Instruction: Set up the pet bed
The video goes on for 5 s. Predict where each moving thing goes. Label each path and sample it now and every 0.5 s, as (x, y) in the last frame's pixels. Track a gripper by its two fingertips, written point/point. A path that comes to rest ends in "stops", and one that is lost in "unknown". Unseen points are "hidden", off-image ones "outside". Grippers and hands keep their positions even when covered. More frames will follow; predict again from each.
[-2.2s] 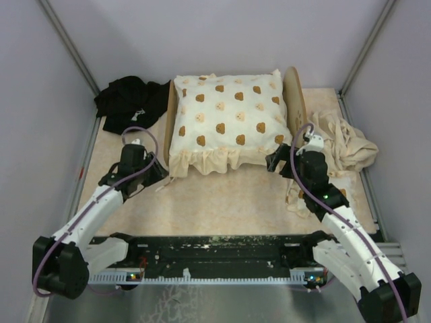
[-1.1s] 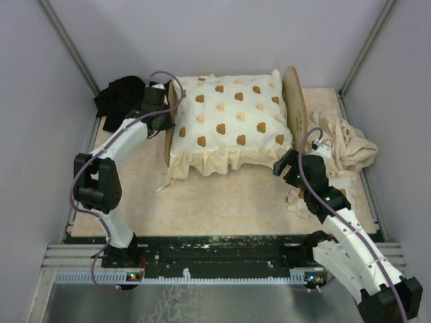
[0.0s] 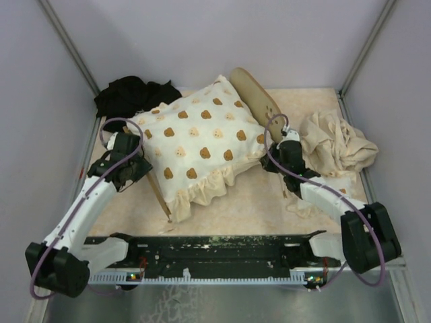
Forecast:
wooden pet bed frame: (205, 143) (201, 133) (201, 133) (202, 133) (202, 133) (204, 133) (208, 137) (211, 141) (211, 141) (210, 142) (203, 145)
large ruffled bear-print cushion: (198, 143) (195, 131) (196, 131) (197, 132) (198, 132) (200, 133) (203, 139) (207, 144) (207, 144) (205, 145) (197, 149)
robot's left gripper: (146, 172)/(151, 167) (157, 157)/(166, 155) (169, 155)/(176, 166) (173, 174)/(174, 188) (177, 176)/(176, 188) (177, 180)/(177, 190) (190, 188)/(189, 194) (206, 200)/(203, 209) (191, 191)/(189, 199) (193, 197)/(193, 197) (198, 205)/(197, 206)
robot's right gripper: (261, 159)/(262, 159) (253, 140)/(255, 140) (256, 141)/(269, 142) (258, 155)/(273, 155) (257, 156)/(272, 156) (259, 156)/(273, 156) (261, 157)/(275, 157) (264, 161)/(277, 163) (265, 163)/(276, 165) (267, 171)/(268, 172) (251, 156)/(251, 156)

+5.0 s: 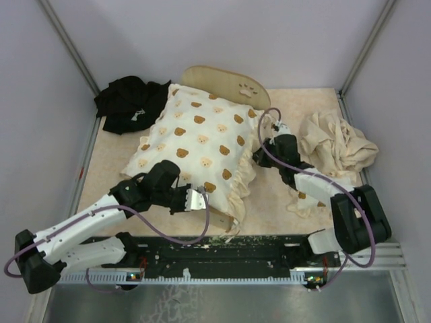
wooden pet bed frame: (203, 145) (201, 138) (209, 127) (212, 124) (212, 124) (212, 123) (209, 126) (213, 125) (219, 126) stops
large ruffled bear-print cushion: (197, 149) (198, 140) (206, 126) (209, 123) (209, 122) (209, 121) (205, 123) (208, 126) (218, 128) stops
robot's left gripper: (197, 205)/(197, 206) (213, 193)/(213, 194) (243, 169)/(243, 170) (240, 139)/(247, 147) (212, 159)/(217, 168) (200, 174)/(204, 183) (208, 185)/(208, 185) (228, 181)/(228, 182) (246, 161)/(252, 168) (186, 103)/(200, 112) (149, 87)/(164, 93)
robot's right gripper: (252, 156)/(252, 156) (252, 128)/(257, 129) (293, 133)/(304, 139) (282, 154)/(289, 163) (268, 154)/(273, 161) (267, 155)/(272, 162) (269, 153)/(274, 159) (281, 143)/(286, 148) (293, 132)/(302, 139) (291, 145)/(297, 152) (278, 158)/(285, 165)

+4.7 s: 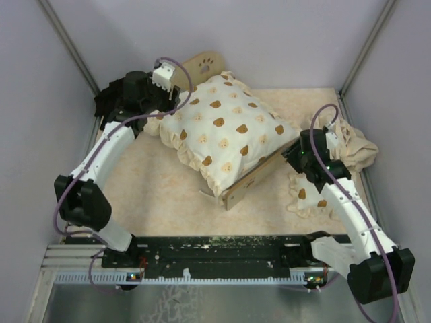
wooden pet bed frame: (220, 126) (220, 126) (216, 131) (213, 136) (202, 134) (196, 131) stops
large ruffled bear-print cushion: (220, 131) (220, 131) (217, 135) (214, 139) (205, 136) (200, 133) (199, 132) stops
robot's left gripper: (163, 92)/(178, 100) (146, 82)/(160, 88) (158, 96)/(159, 96) (142, 122)/(144, 122) (120, 126)/(132, 126) (134, 125)/(145, 125) (179, 154)/(187, 157) (181, 164)/(191, 168) (182, 163)/(190, 168) (197, 161)/(203, 167) (232, 169)/(239, 178)
robot's right gripper: (283, 151)/(290, 158) (276, 160)/(283, 168) (281, 156)/(287, 161) (277, 150)/(283, 153) (265, 133)/(270, 135) (254, 125)/(265, 129) (263, 149)/(276, 148) (250, 175)/(260, 174) (249, 176)/(250, 176) (240, 153)/(240, 153) (238, 146)/(238, 146)

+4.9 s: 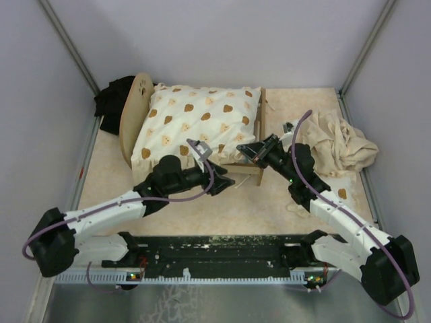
robot's left gripper: (227, 171)/(234, 180) (238, 156)/(241, 158) (237, 152)/(237, 152) (234, 142)/(234, 142) (235, 139)/(235, 139) (234, 136)/(234, 136) (232, 136)/(232, 136) (232, 137)/(232, 137) (231, 137)/(231, 137) (231, 148)/(235, 151) (214, 165)/(219, 169)
robot's right gripper: (238, 146)/(238, 147) (239, 148)/(240, 148) (243, 152)/(247, 153) (245, 168)/(251, 164) (236, 167)/(243, 160) (236, 159)/(243, 153) (230, 161)/(231, 161) (231, 175)/(231, 174) (235, 179)/(238, 175) (246, 188)/(254, 188) (239, 188)/(247, 186)

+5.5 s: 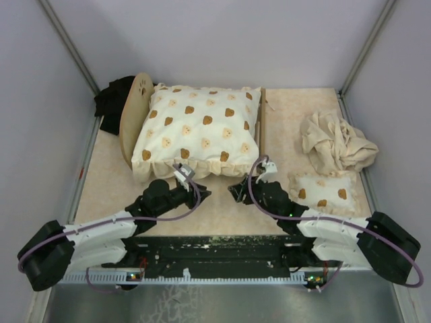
robot's left gripper: (208, 188)/(211, 192) (216, 190)/(220, 195) (233, 188)/(237, 194) (236, 183)/(240, 189) (232, 201)/(232, 201) (228, 211)/(228, 211) (228, 210)/(228, 210) (235, 215)/(235, 215) (238, 206)/(238, 206) (236, 192)/(236, 192) (236, 189)/(236, 189)
robot's right gripper: (229, 186)/(239, 186) (239, 180)/(240, 180) (253, 183)/(253, 183) (252, 184)/(252, 184) (247, 190)/(248, 190) (248, 197)/(249, 197) (243, 190)/(244, 190) (239, 173)/(239, 173) (242, 181)/(246, 180) (250, 187)/(255, 179) (255, 207)/(254, 197)

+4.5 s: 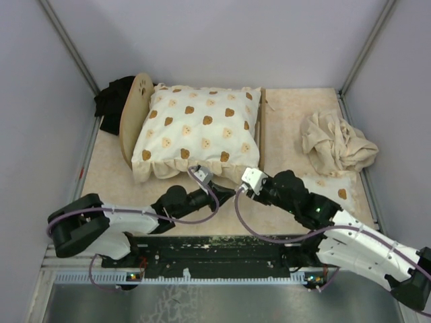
robot's left gripper: (236, 192)/(236, 192) (236, 189)/(236, 189) (235, 187)/(235, 187) (235, 186)/(235, 186) (235, 187)/(235, 187) (236, 188)/(236, 188) (236, 188)/(236, 188) (234, 185)/(234, 185) (231, 182)/(231, 182) (229, 185)/(229, 185) (226, 198)/(226, 198)
robot's right gripper: (251, 188)/(255, 180) (255, 208)/(253, 198) (239, 215)/(234, 208) (242, 202)/(235, 198) (237, 196)/(230, 192) (237, 190)/(231, 187) (231, 186)/(231, 186) (233, 210)/(233, 209) (235, 204)/(236, 203) (253, 197)/(254, 197) (265, 182)/(265, 182)

